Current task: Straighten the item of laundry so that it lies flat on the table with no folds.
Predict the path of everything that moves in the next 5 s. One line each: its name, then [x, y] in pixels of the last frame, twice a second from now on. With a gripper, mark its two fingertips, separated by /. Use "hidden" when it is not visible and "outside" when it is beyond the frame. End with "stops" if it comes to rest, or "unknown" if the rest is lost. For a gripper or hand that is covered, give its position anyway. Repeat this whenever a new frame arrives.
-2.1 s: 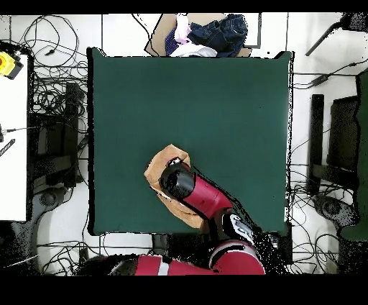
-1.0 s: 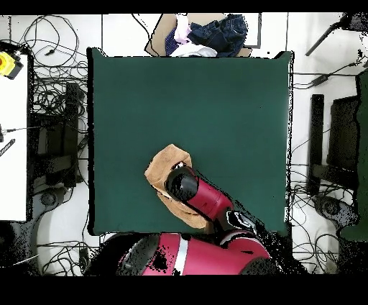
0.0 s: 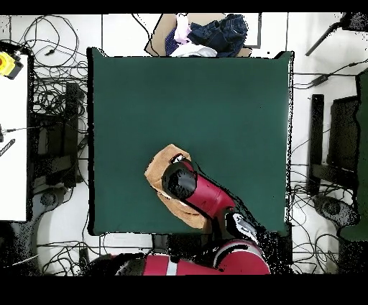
gripper: [183, 160]/[190, 167] [182, 160]/[188, 167] [178, 157]/[184, 165] [175, 159]/[182, 167] [176, 157]/[182, 165] [176, 158]/[182, 164] [179, 162]/[179, 162] [179, 162]/[179, 162] [177, 160]/[177, 160] [172, 164]/[172, 164] [175, 161]/[178, 165]

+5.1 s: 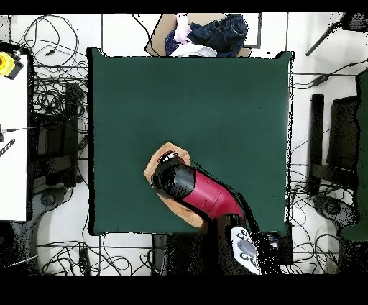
tan towel: [177, 184] [177, 184] [177, 184] [177, 184] [177, 185] [175, 188] [175, 188] [174, 190] stops
gripper: [175, 160]/[179, 165] [173, 160]/[180, 168] [174, 167]/[181, 175] [170, 176]/[177, 184] [162, 185]/[169, 193] [160, 194]/[165, 202] [160, 196]/[165, 204] [158, 198]/[163, 206] [157, 199]/[162, 207] [158, 202]/[159, 203] [158, 202]/[158, 203]

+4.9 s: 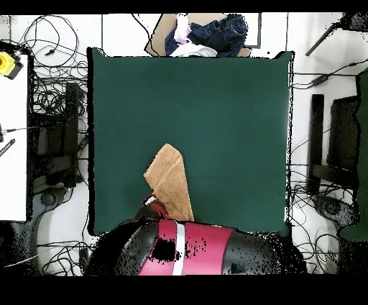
tan towel: [173, 192] [171, 191] [171, 191] [171, 190] [171, 189] [170, 187] [171, 184] [189, 176] [203, 172] [216, 172] [231, 172]
gripper: [158, 202]/[158, 203] [156, 201]/[156, 201] [153, 200]/[153, 200] [156, 200]/[156, 200] [159, 200]/[160, 200] [165, 201]/[165, 201] [179, 208]/[179, 208] [206, 198]/[206, 198] [225, 194]/[225, 194] [239, 196]/[239, 196] [254, 195]/[254, 195]

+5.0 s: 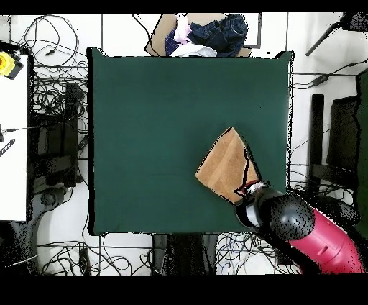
tan towel: [231, 172] [239, 167] [248, 165] [259, 162] [271, 161] [264, 156] [253, 152] [235, 148] [216, 146] [203, 144] [195, 144]
gripper: [253, 195]/[253, 195] [263, 190]/[263, 190] [269, 190]/[269, 190] [283, 188]/[284, 188] [290, 185]/[290, 185] [280, 178]/[280, 179] [265, 168]/[265, 168] [241, 160]/[241, 160] [218, 160]/[218, 160] [196, 153]/[196, 153] [175, 143]/[175, 143]

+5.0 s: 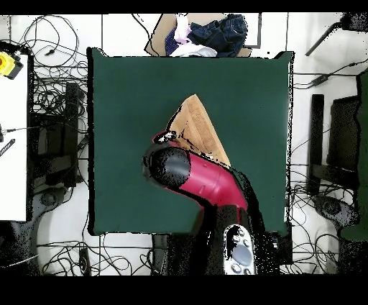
tan towel: [195, 144] [188, 145] [183, 146] [179, 147] [175, 148] stops
gripper: [175, 143]/[175, 143] [156, 149]/[156, 149] [149, 153]/[149, 154] [142, 149]/[142, 149] [131, 144]/[131, 144] [127, 136]/[129, 146] [127, 131]/[128, 141] [146, 126]/[144, 137] [155, 136]/[153, 147] [158, 142]/[158, 153] [156, 149]/[157, 159]

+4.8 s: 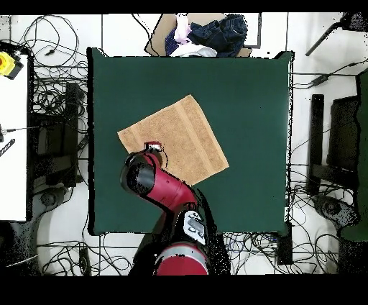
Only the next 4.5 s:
gripper: [160, 145]/[160, 155] [147, 157]/[148, 167] [141, 162]/[143, 172] [141, 162]/[143, 172] [140, 163]/[143, 172] [141, 163]/[143, 172] [140, 163]/[143, 172] [133, 172]/[136, 182] [138, 171]/[141, 181] [148, 158]/[152, 168]

